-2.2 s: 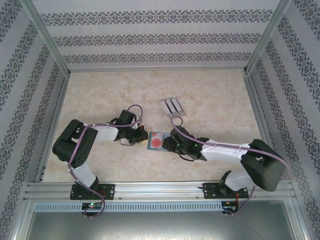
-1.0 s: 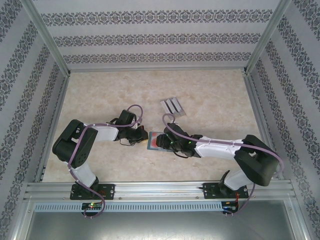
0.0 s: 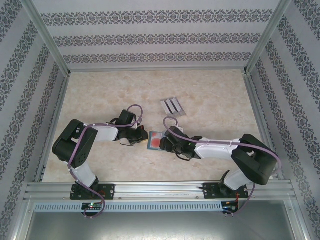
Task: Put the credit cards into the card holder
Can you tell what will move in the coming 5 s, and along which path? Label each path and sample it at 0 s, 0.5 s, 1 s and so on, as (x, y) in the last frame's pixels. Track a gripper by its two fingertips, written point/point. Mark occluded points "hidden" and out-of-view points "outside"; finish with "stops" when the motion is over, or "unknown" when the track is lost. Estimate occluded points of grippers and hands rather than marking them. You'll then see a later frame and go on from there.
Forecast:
clear slotted card stand: (173, 108) (173, 108) (173, 108) (173, 108) (173, 108) (173, 108) (174, 108) (175, 108) (176, 106) (178, 105) (179, 105)
robot's right gripper: (163, 144)/(170, 146) (159, 143)/(164, 144) (157, 139)/(160, 139) (168, 136)/(173, 138) (176, 117)/(184, 118) (163, 107)/(173, 104) (166, 108)/(176, 104) (170, 107)/(178, 102) (171, 106)/(178, 102) (174, 104)/(178, 102) (174, 104)/(174, 104)

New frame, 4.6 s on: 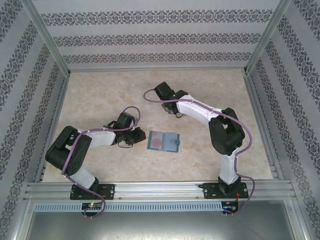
red credit card: hidden hidden (170, 129) (166, 142) (166, 141) (164, 141) (162, 140) (161, 141) (158, 141) stops
robot's right gripper: (175, 104)/(177, 102) (174, 105)/(174, 105) (172, 133)/(173, 133) (169, 140)/(169, 140) (170, 141)/(170, 141) (167, 139)/(168, 140) (162, 139)/(165, 141) (167, 141)/(168, 142) (163, 141)/(163, 142) (162, 140)/(167, 142) (171, 144)/(179, 146)

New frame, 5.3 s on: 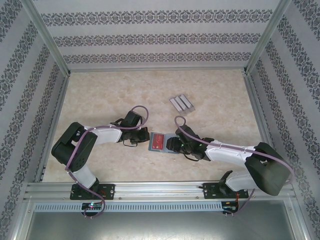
robot's left gripper: (149, 139)/(149, 139) (149, 139)/(149, 139) (143, 138)/(144, 138) (142, 139)/(147, 137) (135, 132)/(142, 131) (123, 130)/(132, 128) (123, 131)/(131, 129) stops
robot's right gripper: (168, 144)/(175, 146) (154, 141)/(161, 142) (159, 138)/(166, 139) (163, 139)/(169, 140) (176, 105)/(183, 105) (181, 101)/(189, 100) (180, 105)/(187, 102) (180, 105)/(187, 103) (181, 104)/(188, 100) (186, 100)/(194, 96) (185, 100)/(193, 96)

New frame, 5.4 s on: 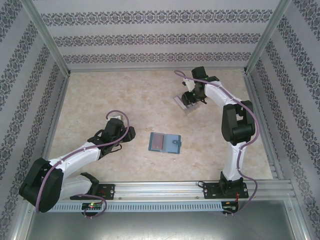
black credit card: hidden hidden (187, 101) (187, 101) (186, 101) hidden hidden (176, 129) (170, 143) (168, 142) (168, 141)
robot's left gripper: (124, 132)/(133, 131) (124, 133)/(133, 132) (124, 134)/(133, 132) (123, 134)/(132, 132) (123, 133)/(132, 132) (125, 134)/(134, 133) (129, 133)/(138, 132) (136, 133)/(145, 133) (143, 135)/(152, 135) (145, 137)/(153, 138) (147, 138)/(152, 139)
robot's right gripper: (185, 102)/(192, 99) (185, 104)/(192, 101) (185, 101)/(193, 98) (175, 101)/(182, 98) (177, 101)/(179, 100) (178, 99)/(179, 98) (183, 97)/(183, 97) (180, 134)/(180, 134) (173, 138)/(174, 138) (171, 138)/(171, 138) (171, 137)/(171, 137)

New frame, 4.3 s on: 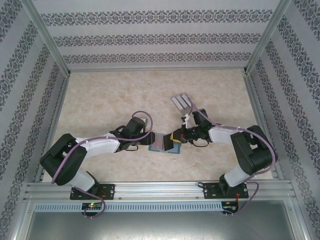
red credit card: (158, 142) (158, 142) (157, 142) (157, 142) (157, 143) (158, 143) (161, 143) (163, 143) stops
robot's left gripper: (145, 137)/(153, 137) (147, 138)/(153, 138) (147, 138)/(151, 138) (147, 139)/(150, 139) (147, 139)/(149, 139) (147, 139)/(149, 139) (147, 139)/(149, 139) (147, 138)/(149, 138) (151, 139)/(153, 140) (154, 141)/(156, 141) (154, 141)/(156, 141)
robot's right gripper: (171, 138)/(171, 138) (171, 138)/(171, 138) (170, 137)/(170, 137) (168, 139)/(168, 139) (166, 138)/(166, 138) (164, 137)/(165, 138) (166, 138)/(168, 140) (171, 139)/(174, 141) (171, 142)/(174, 144) (168, 143)/(170, 144) (166, 141)/(169, 142)

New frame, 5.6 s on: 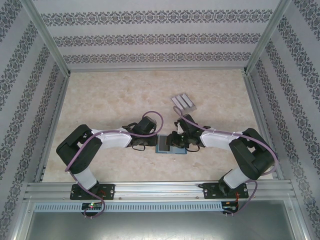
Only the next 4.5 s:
teal card holder: (171, 144) (171, 144) (171, 145) (172, 145) (172, 145) (172, 145) (172, 145) (172, 145) (169, 145) (164, 145)
black credit card: (165, 143) (164, 143) (166, 144) (166, 144) (166, 144) (166, 144) (167, 144) (167, 144) (164, 144) (158, 144)
robot's left gripper: (154, 141)/(156, 141) (154, 141)/(156, 141) (151, 141)/(154, 141) (147, 141)/(156, 141) (149, 141)/(158, 142) (150, 141)/(159, 141) (151, 141)/(159, 141) (151, 140)/(159, 141) stops
robot's right gripper: (167, 143)/(171, 144) (165, 144)/(168, 144) (174, 141)/(180, 141) (180, 145)/(189, 145) (185, 146)/(191, 146) (180, 146)/(192, 144) (181, 142)/(192, 140) (182, 143)/(191, 141) (188, 143)/(189, 143) (180, 144)/(180, 144)

